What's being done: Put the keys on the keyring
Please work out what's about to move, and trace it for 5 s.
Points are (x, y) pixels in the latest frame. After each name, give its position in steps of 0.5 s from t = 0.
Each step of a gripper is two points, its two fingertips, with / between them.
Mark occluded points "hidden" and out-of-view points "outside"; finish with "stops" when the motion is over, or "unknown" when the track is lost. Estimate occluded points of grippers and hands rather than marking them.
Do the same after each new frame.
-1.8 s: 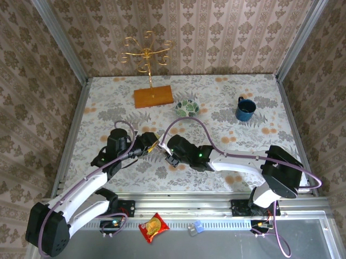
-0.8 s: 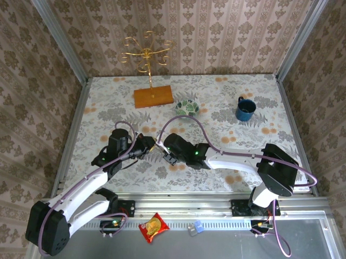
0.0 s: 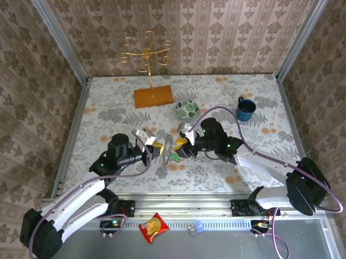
large metal keyring with yellow sleeve: (167, 150) (169, 159) (168, 165) (169, 160) stops
key with blue tag: (166, 167) (174, 177) (170, 183) (172, 177) (176, 181) (175, 180) (168, 179) (172, 175) (174, 176) (176, 177) (168, 176)
robot's left gripper: (163, 146)/(163, 146) (167, 153)/(167, 154) (167, 153)/(167, 154) (167, 154)/(167, 155) (167, 153)/(167, 154) (164, 148)/(167, 154) (166, 151)/(168, 156) (169, 155)/(169, 155) (170, 152)/(170, 153) (170, 151)/(170, 152) (168, 147)/(170, 153)
robot's right gripper: (173, 149)/(176, 143) (174, 154)/(175, 148) (170, 158)/(171, 153) (169, 156)/(170, 150) (169, 154)/(169, 154) (170, 153)/(170, 152) (169, 154)/(169, 153) (169, 155)/(169, 154) (173, 155)/(174, 149) (171, 151)/(171, 150) (171, 153)/(171, 152)

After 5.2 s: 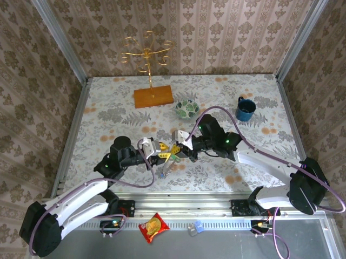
large metal keyring with yellow sleeve: (168, 161) (170, 164) (172, 161) (168, 160) (164, 161) (161, 162) (158, 163) (159, 163) (161, 164) (163, 164) (164, 164)
key with blue tag: (162, 175) (168, 185) (176, 181) (172, 173) (169, 175) (166, 178) (163, 180) (164, 180) (166, 181) stops
robot's left gripper: (168, 148)/(170, 154) (169, 153)/(170, 156) (170, 155)/(170, 155) (162, 152)/(163, 152) (148, 149)/(148, 150) (151, 153)/(151, 153) (155, 156)/(155, 156) (156, 156)/(156, 156) (158, 156)/(158, 156) (162, 156)/(162, 156) (164, 157)/(164, 157)
robot's right gripper: (171, 153)/(171, 152) (170, 155)/(170, 155) (170, 155)/(171, 150) (178, 153)/(181, 146) (176, 158)/(182, 154) (178, 160)/(184, 156) (179, 160)/(182, 158) (180, 158)/(180, 157) (182, 156)/(182, 156) (175, 156)/(175, 156) (168, 155)/(168, 155)

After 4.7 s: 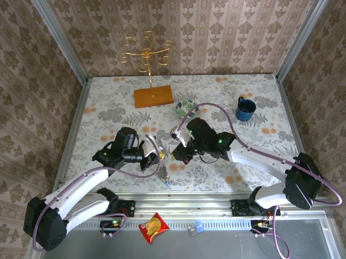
key with blue tag: (167, 182) (167, 182) (167, 182) (166, 182) (165, 182) (165, 182) (164, 182) (172, 182) (176, 178) (173, 180) (170, 181)

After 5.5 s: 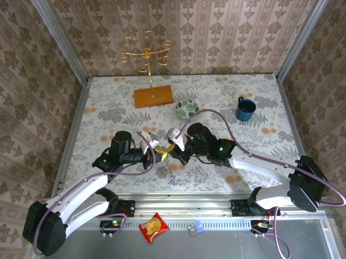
large metal keyring with yellow sleeve: (168, 162) (168, 160) (167, 159) (166, 155) (167, 157) (170, 156) (169, 154) (170, 161) (170, 161) stops
key with blue tag: (172, 181) (175, 178) (171, 177) (168, 172) (170, 174) (176, 170) (173, 172) (170, 181) (170, 181) (172, 182) (175, 182)
key with green tag: hidden hidden hidden (169, 159) hidden hidden (192, 161) (192, 161) (192, 161) hidden hidden
robot's left gripper: (166, 153)/(167, 153) (167, 152)/(167, 152) (165, 150)/(166, 151) (163, 143)/(164, 143) (164, 146)/(164, 146) (166, 147)/(167, 148) (167, 148)/(167, 149) (169, 151)/(170, 151) (170, 152)/(170, 153) (167, 154)/(169, 159) (166, 156)/(167, 159)
robot's right gripper: (168, 151)/(168, 150) (166, 149)/(167, 149) (165, 148)/(166, 148) (166, 150)/(167, 149) (179, 150)/(179, 150) (188, 160)/(188, 160) (179, 151)/(183, 145) (171, 156)/(172, 150) (170, 154)/(170, 154) (170, 156)/(170, 156) (170, 158)/(170, 157)

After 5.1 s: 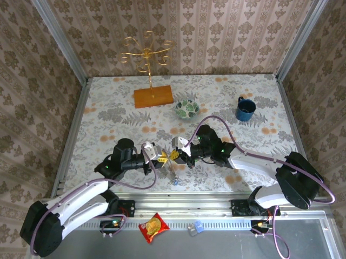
key with blue tag: (176, 182) (172, 180) (167, 178) (170, 183) (176, 181) (177, 180) (177, 180) (176, 180) stops
robot's right gripper: (170, 158)/(170, 158) (169, 159)/(169, 158) (171, 157)/(173, 148) (197, 158)/(205, 157) (192, 164)/(200, 164) (191, 165)/(195, 164) (190, 165)/(194, 164) (191, 165)/(192, 165) (193, 156)/(194, 156) (183, 162)/(183, 161) (174, 157)/(174, 157)

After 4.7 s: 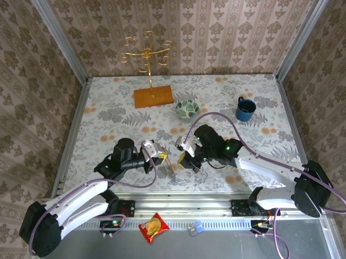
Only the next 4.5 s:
robot's right gripper: (179, 163)/(179, 162) (171, 155)/(171, 155) (170, 154)/(170, 154) (171, 152)/(171, 152) (169, 154)/(172, 149) (168, 155)/(169, 150) (171, 156)/(173, 148) (171, 157)/(171, 150) (169, 154)/(169, 154) (170, 153)/(170, 152)

